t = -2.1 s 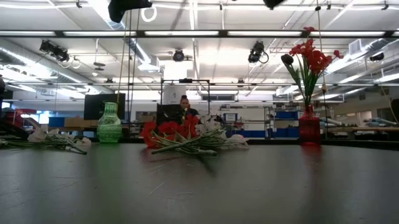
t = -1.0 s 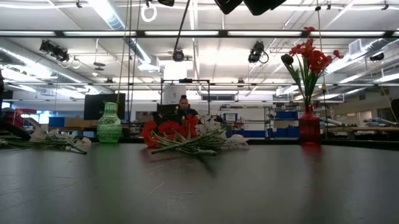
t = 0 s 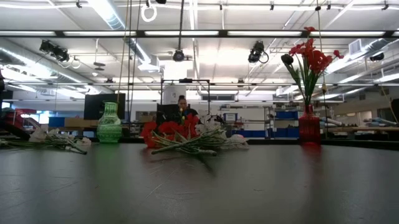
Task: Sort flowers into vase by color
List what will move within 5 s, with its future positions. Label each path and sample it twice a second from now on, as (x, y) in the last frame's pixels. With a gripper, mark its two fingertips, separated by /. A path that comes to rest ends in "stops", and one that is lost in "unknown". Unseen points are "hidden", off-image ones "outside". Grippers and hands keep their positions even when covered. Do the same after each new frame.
single red flower with long stem: (182, 16) (161, 11) (161, 7) (161, 3) (160, 2) (157, 4) (155, 6) (160, 4) (164, 5) (166, 6) hidden

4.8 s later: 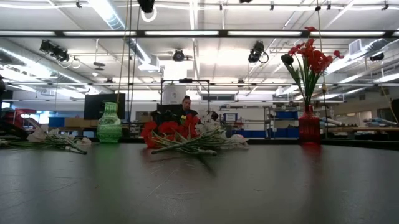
single red flower with long stem: hidden (274, 22) (310, 20) (337, 18) (331, 18) (334, 32) (324, 60) (316, 74) (311, 83) (309, 88) (310, 87)
black tulip: (298, 86) (298, 86) (298, 86) (298, 86) (298, 86) (298, 86) (298, 86) (298, 86) (301, 85) (304, 84) (306, 83)
red blossom spray: (312, 73) (312, 73) (313, 73) (312, 74) (310, 74) (309, 74) (306, 76) (304, 77) (300, 79) stops
right gripper: outside (261, 5)/(264, 8) (303, 3)/(307, 5) (336, 1)/(339, 2) (330, 2)/(333, 3) (332, 23)/(335, 24) (326, 45)/(328, 46) (318, 54)/(320, 56) (311, 60)/(314, 61) (308, 64)/(311, 65) (304, 63)/(310, 67)

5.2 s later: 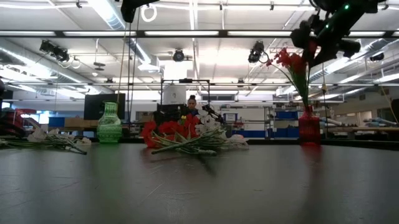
single red flower with long stem: (310, 85) (305, 81) stops
red blossom bunch with thick stem: (179, 135) (179, 135) (179, 135) (179, 135) (179, 135) (179, 135) (179, 135) (180, 135) (181, 136) (183, 136) (180, 115)
white blossom bunch: (203, 138) (203, 138) (203, 138) (203, 138) (203, 138) (203, 138) (203, 138) (204, 138) (208, 138) stops
left gripper: (160, 0)/(156, 0) (160, 0)/(156, 0) outside outside outside outside (184, 80)/(191, 68) (179, 123)/(187, 113) (183, 135)/(188, 130) (186, 147)/(189, 146) (180, 112)/(182, 110)
right gripper: (302, 61)/(310, 67) (305, 34)/(315, 39) (302, 20)/(311, 24) (295, 15)/(301, 18) (287, 10)/(291, 12) (258, 20)/(261, 27) (245, 33)/(248, 43) (254, 40)/(256, 49) (260, 41)/(262, 49) (266, 42)/(267, 50) (264, 38)/(266, 47)

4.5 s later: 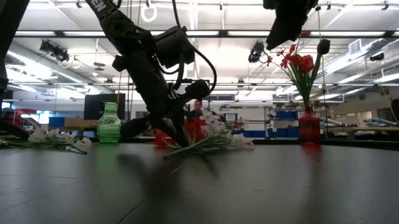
red blossom bunch with thick stem: (183, 136) (180, 115) (180, 83) (185, 36) hidden hidden hidden hidden (236, 6) (273, 21) (308, 41)
white blossom bunch: (211, 139) (211, 139) (209, 138) (208, 134) (205, 135) (201, 137) (197, 138) stops
left gripper: (186, 147)/(189, 146) (180, 112)/(182, 110) (174, 70)/(176, 68) (170, 18)/(171, 15) outside outside outside outside outside (186, 12)/(188, 1) (185, 22)/(187, 11)
right gripper: (266, 42)/(267, 50) (264, 38)/(266, 47) (260, 27)/(262, 34) (252, 5)/(251, 8) (239, 0)/(239, 3) (225, 0)/(227, 3) (211, 1)/(214, 4) outside outside (282, 24)/(285, 27) (308, 41)/(311, 44)

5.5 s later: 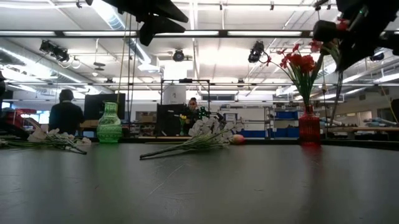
red blossom bunch with thick stem: (337, 62) (341, 53) (357, 36) (357, 35) (342, 43) (324, 53) (311, 65) (302, 77) (300, 72) (302, 62) (308, 58)
black tulip: (314, 80) (313, 81) (312, 82) (312, 82) (312, 82) (311, 82) (309, 82) (308, 84) (306, 83) (302, 83) (301, 83)
right gripper: (335, 70)/(339, 72) (339, 58)/(342, 60) (355, 34)/(358, 35) (356, 34)/(359, 35) (341, 43)/(344, 44) (324, 53)/(327, 54) (311, 68)/(314, 68) (302, 83)/(305, 83) (300, 78)/(313, 80) (305, 73)/(317, 77) (307, 59)/(318, 64)

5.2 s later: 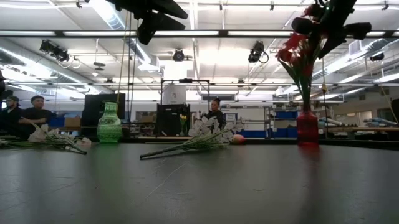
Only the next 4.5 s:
red blossom bunch with thick stem: (310, 56) (307, 61) (306, 68) (308, 68) stops
left gripper: (185, 28)/(188, 17) (185, 28)/(188, 17) (185, 28)/(188, 17) (185, 28)/(188, 17) (190, 55)/(196, 45) (193, 84)/(200, 75) (191, 102)/(199, 93) (155, 84)/(161, 76) (128, 77)/(131, 73) (120, 78)/(124, 75)
right gripper: (308, 54)/(319, 58) (309, 63)/(313, 64) (309, 71)/(314, 72) (313, 52)/(325, 55) outside outside (279, 10)/(283, 26) (240, 55)/(248, 70) (206, 105)/(226, 121) (189, 132)/(206, 146)

